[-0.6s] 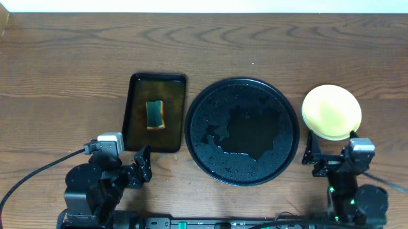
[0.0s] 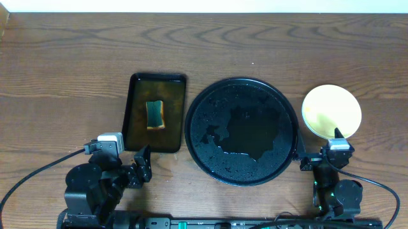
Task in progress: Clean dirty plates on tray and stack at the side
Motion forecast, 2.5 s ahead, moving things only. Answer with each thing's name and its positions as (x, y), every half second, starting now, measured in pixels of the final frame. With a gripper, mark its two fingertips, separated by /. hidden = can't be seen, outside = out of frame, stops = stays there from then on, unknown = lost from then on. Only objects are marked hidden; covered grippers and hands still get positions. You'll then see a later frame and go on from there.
robot's left gripper: (122, 149)/(149, 147) (122, 149)/(149, 147) (121, 149)/(146, 147) (120, 131)/(145, 131) stops

